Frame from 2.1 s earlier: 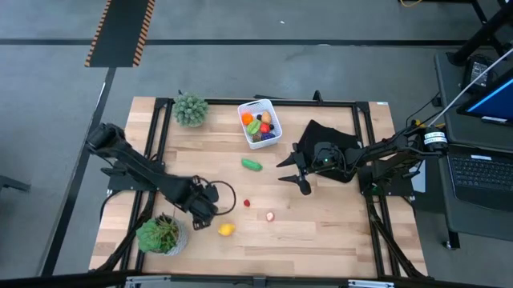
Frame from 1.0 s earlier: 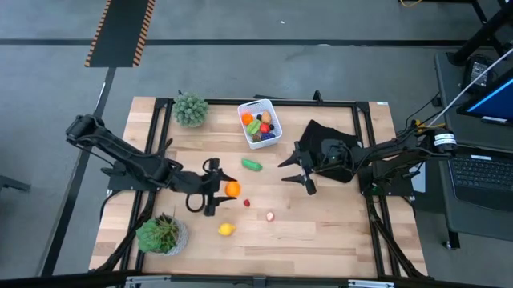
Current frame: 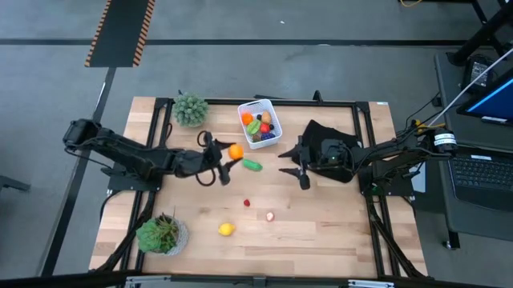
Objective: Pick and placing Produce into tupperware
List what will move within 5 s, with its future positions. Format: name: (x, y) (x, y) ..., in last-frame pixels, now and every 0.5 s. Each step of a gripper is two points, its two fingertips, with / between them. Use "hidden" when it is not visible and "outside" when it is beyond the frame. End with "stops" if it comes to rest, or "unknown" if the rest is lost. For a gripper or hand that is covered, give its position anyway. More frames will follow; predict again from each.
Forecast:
orange: (236, 152) (243, 137) (243, 123) (254, 114) (256, 108) (255, 107) (256, 107) hidden hidden hidden (256, 111)
robot's left gripper: (237, 145)/(242, 158) (244, 131)/(250, 142) (244, 118)/(250, 128) (255, 109)/(261, 119) (257, 104)/(262, 114) (253, 105)/(257, 116) (257, 105)/(261, 115) (259, 107)/(262, 117) (259, 106)/(263, 117) (264, 100)/(267, 112) (250, 121)/(252, 134)
robot's right gripper: (278, 170)/(278, 158) (278, 159)/(280, 148) (278, 159)/(280, 148) (278, 159)/(280, 148) (281, 163)/(283, 152) (281, 163)/(284, 153) (281, 163)/(284, 153) (281, 163)/(284, 153) (281, 163)/(284, 153) (281, 163)/(284, 153) (281, 168)/(283, 157)

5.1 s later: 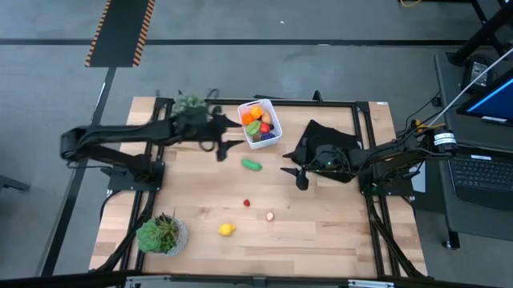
small pink and white radish: (270, 216) (270, 216) (270, 216) (270, 216) (270, 216) (270, 216) (270, 216) (270, 216) (269, 218) (269, 206) (271, 181)
robot's left gripper: (243, 126)/(245, 140) (222, 158)/(220, 173) (220, 187)/(214, 202) (219, 194)/(212, 208) stops
robot's right gripper: (280, 168)/(282, 157) (281, 176)/(281, 164) (286, 190)/(284, 179) (291, 207)/(289, 194) (281, 218)/(279, 206) (274, 223)/(272, 211) (272, 224)/(270, 212) (270, 223)/(269, 213) (269, 222)/(268, 216) (263, 216)/(263, 211) (267, 187)/(267, 181)

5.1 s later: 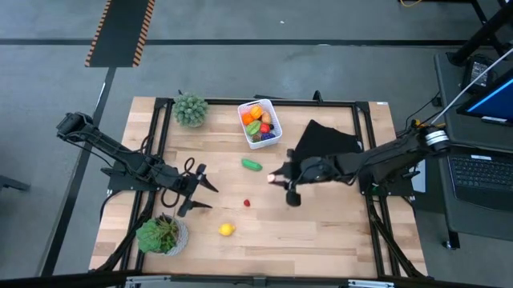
small pink and white radish: (272, 178) (277, 163) (282, 148) (283, 135) (270, 127) (261, 119) (262, 117) hidden hidden hidden hidden
robot's right gripper: (269, 183)/(269, 177) (275, 170)/(276, 164) (278, 153)/(280, 148) (281, 139)/(283, 136) (266, 128)/(269, 125) (258, 122)/(260, 118) (263, 123)/(264, 119) (264, 120)/(265, 116) (257, 130)/(258, 126) stops

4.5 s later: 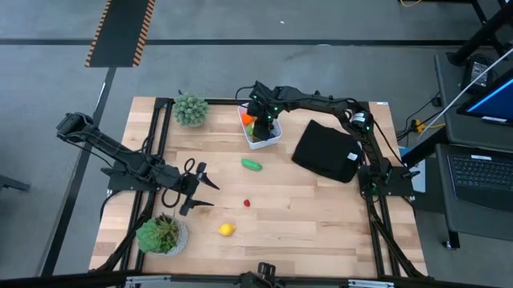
robot's left gripper: (220, 190)/(214, 205) (220, 190)/(214, 205) (222, 182)/(218, 197) (223, 178)/(220, 193) (222, 183)/(219, 198) (228, 190)/(226, 205) (227, 211)/(226, 226) (225, 224)/(227, 239) stops
robot's right gripper: (255, 129)/(256, 125) (256, 130)/(257, 124) (260, 126)/(261, 116) (258, 131)/(258, 119) (269, 166)/(266, 153) (282, 189)/(277, 176) stops

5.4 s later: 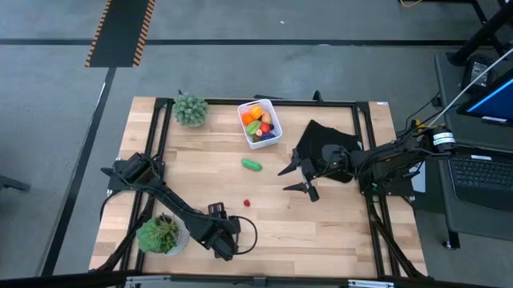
yellow lemon: hidden hidden hidden hidden (230, 202) (229, 189) (232, 182) (236, 171) (241, 156) (248, 134) (253, 124)
robot's left gripper: (226, 221)/(228, 235) (226, 220)/(228, 234) (227, 221)/(228, 232) (228, 217)/(228, 228) (229, 193)/(229, 206) (231, 184)/(232, 195) (235, 178)/(236, 189) (239, 168)/(240, 178) (244, 154)/(245, 163) (250, 131)/(253, 141) (254, 121)/(258, 129)
robot's right gripper: (282, 189)/(278, 176) (282, 189)/(278, 176) (282, 189)/(278, 176) (282, 189)/(278, 176) (282, 189)/(278, 176) (282, 190)/(278, 177) (280, 184)/(277, 171) (277, 169)/(279, 156) stops

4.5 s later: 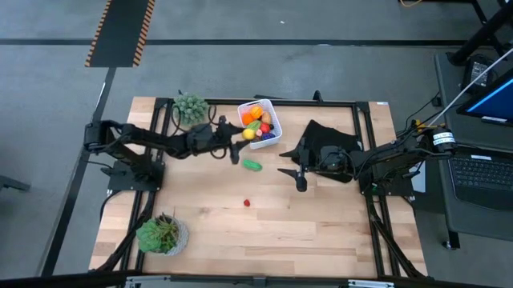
yellow lemon: (248, 134) (253, 124) (255, 110) hidden hidden (252, 122) (251, 123) (248, 127) stops
robot's left gripper: (250, 131)/(253, 141) (254, 121)/(258, 129) (254, 107)/(258, 116) (250, 107)/(253, 115) (250, 115)/(253, 123) (250, 119)/(252, 128) (250, 118)/(251, 128) (255, 118)/(256, 129) (249, 133)/(248, 148) (236, 164)/(234, 179) (232, 177)/(229, 192)
robot's right gripper: (277, 169)/(279, 156) (277, 169)/(279, 156) (278, 170)/(280, 157) (278, 170)/(280, 158) (279, 171)/(280, 158) (279, 171)/(280, 158) (279, 171)/(280, 158) (279, 171)/(281, 159) (280, 177)/(280, 164) (279, 185)/(278, 171) (267, 191)/(267, 178)

